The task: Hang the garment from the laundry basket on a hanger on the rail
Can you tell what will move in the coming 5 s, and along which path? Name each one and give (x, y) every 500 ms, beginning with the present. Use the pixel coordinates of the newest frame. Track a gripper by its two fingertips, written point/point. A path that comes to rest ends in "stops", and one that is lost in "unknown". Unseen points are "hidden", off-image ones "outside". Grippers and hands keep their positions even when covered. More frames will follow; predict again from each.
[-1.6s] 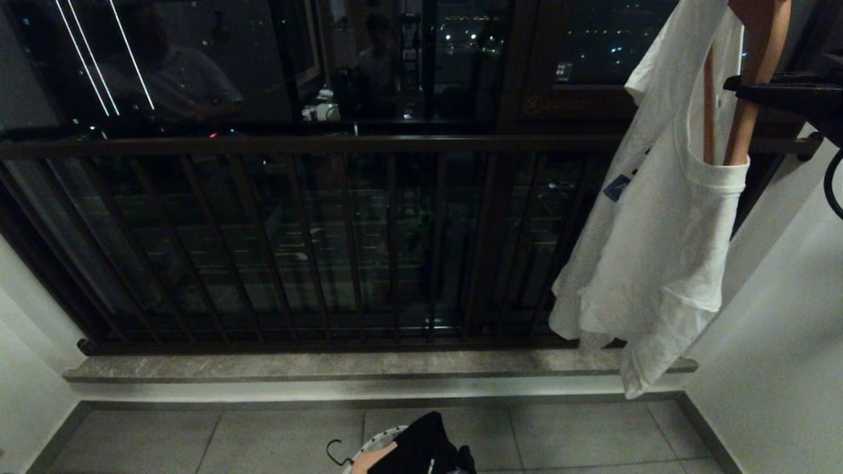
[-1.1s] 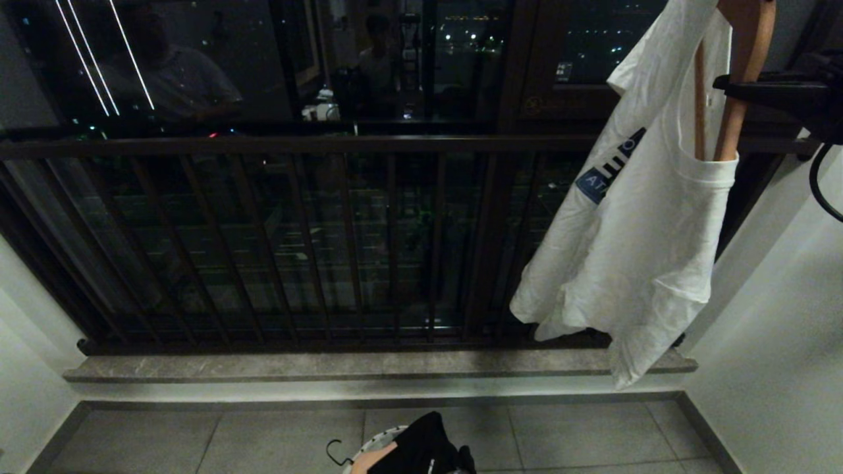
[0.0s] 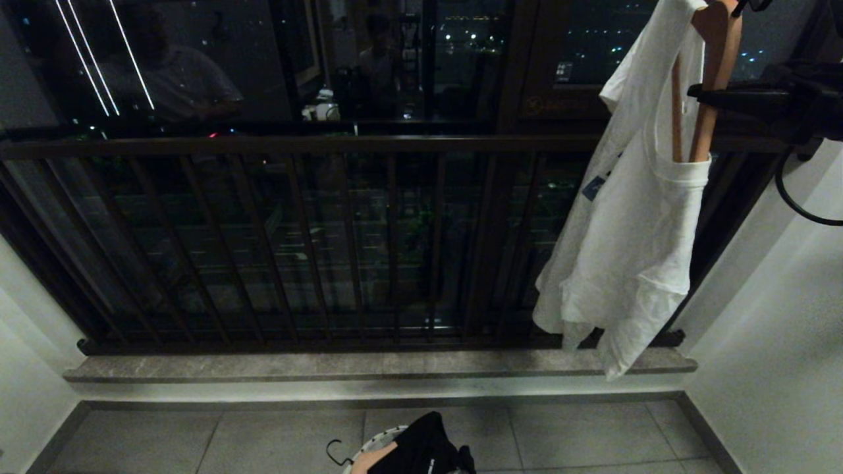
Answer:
white T-shirt on wooden hanger: (636, 195) (637, 199) (638, 203) (637, 206) (631, 208) (625, 226) (620, 250) (629, 263) (641, 276) (657, 281) (670, 290)
robot's right gripper: (692, 95)/(686, 89) (687, 102)/(682, 96) (686, 109)/(681, 103) (686, 111)/(680, 105) (686, 110)/(680, 105) (690, 112)/(678, 101) (702, 109)/(682, 89) (726, 91)/(706, 67) (778, 83)/(766, 53) (840, 38)/(838, 18) outside

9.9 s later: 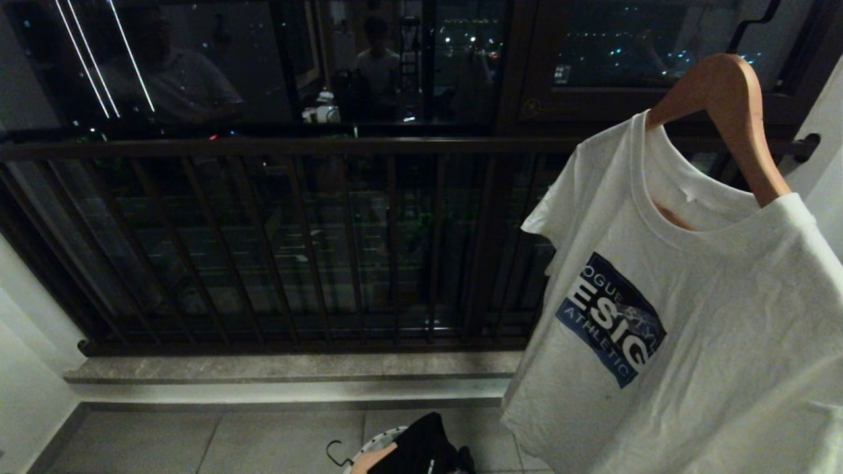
white T-shirt on wooden hanger: (682, 298) (688, 281) (693, 264) (697, 238) (701, 208) (704, 177) (706, 158) (708, 142) (697, 134) (682, 137) (692, 132)
black T-shirt on wooden hanger: (411, 461) (412, 458) (413, 455) (414, 450) (414, 444) (414, 437) (413, 431) (412, 425) (398, 421) (375, 418) (368, 413)

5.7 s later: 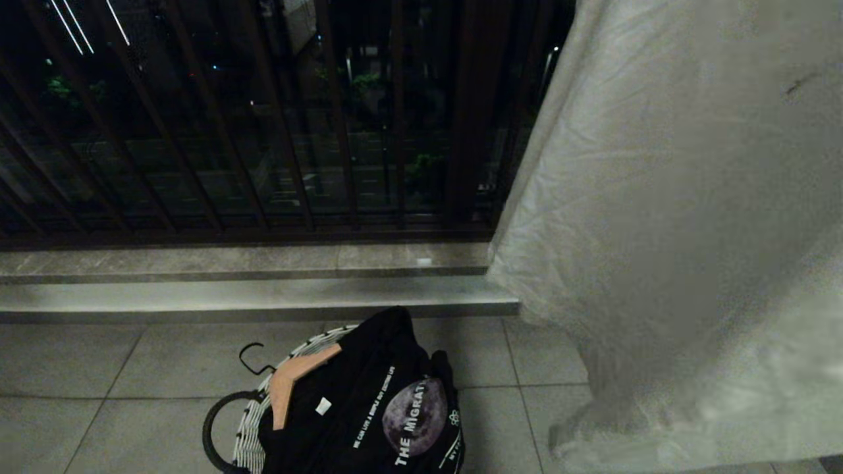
white T-shirt on wooden hanger: (705, 125) (717, 131) (724, 137) (727, 138) (730, 138) (725, 138) (728, 138) (733, 138) (726, 138) (728, 138) (734, 138)
black T-shirt on wooden hanger: (360, 406) (357, 398) (355, 392) stops
robot's left gripper: outside outside outside outside (56, 358)/(60, 358) (224, 404)/(229, 404) (223, 394)/(269, 396) (237, 388)/(292, 393) (240, 378)/(297, 376) (247, 381)/(302, 373) (264, 371)/(287, 367)

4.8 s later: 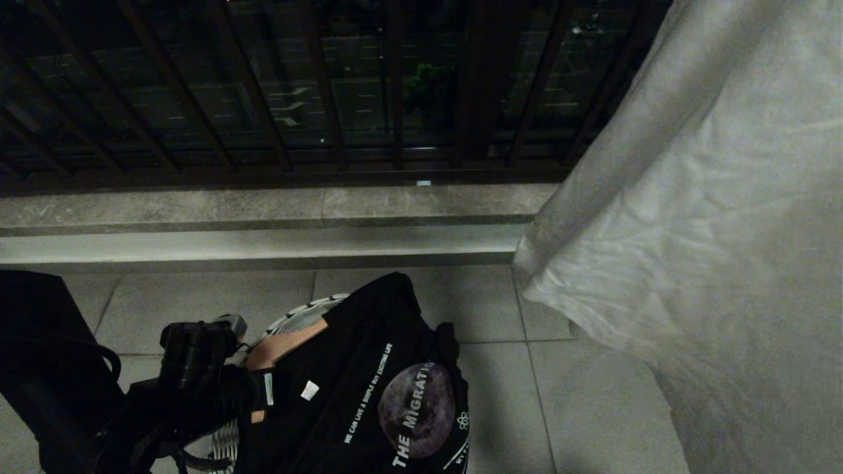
white T-shirt on wooden hanger: (735, 138) (734, 138) (732, 138) (731, 138) (731, 138) (733, 138) (735, 138) (730, 138) (723, 138) (718, 138) (707, 136)
black T-shirt on wooden hanger: (354, 388) (346, 383) (338, 377) (323, 366) (279, 332) (250, 297) (221, 262) (215, 262) (216, 271) (215, 278) (212, 286)
robot's left gripper: (259, 378)/(291, 373) (265, 361)/(288, 358) (255, 340)/(281, 338) (185, 300)/(219, 303) (94, 218)/(139, 225) outside outside outside outside outside outside

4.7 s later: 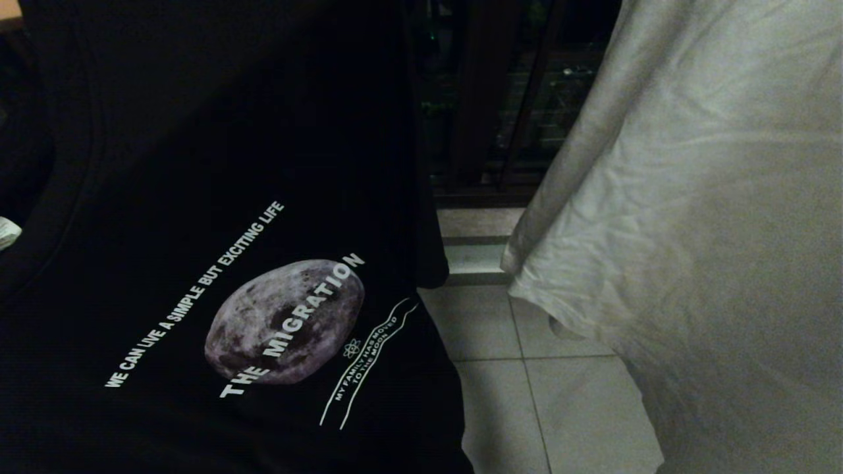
white T-shirt on wooden hanger: (715, 138) (700, 134) (682, 138) (670, 146) (659, 156) (652, 177) (654, 207) (655, 239) (651, 260) (643, 271) (638, 276)
black T-shirt on wooden hanger: (213, 280) (212, 290) (211, 307) (206, 327) (197, 346) (184, 356) (159, 352) (116, 336) (109, 336) (122, 339) (125, 340)

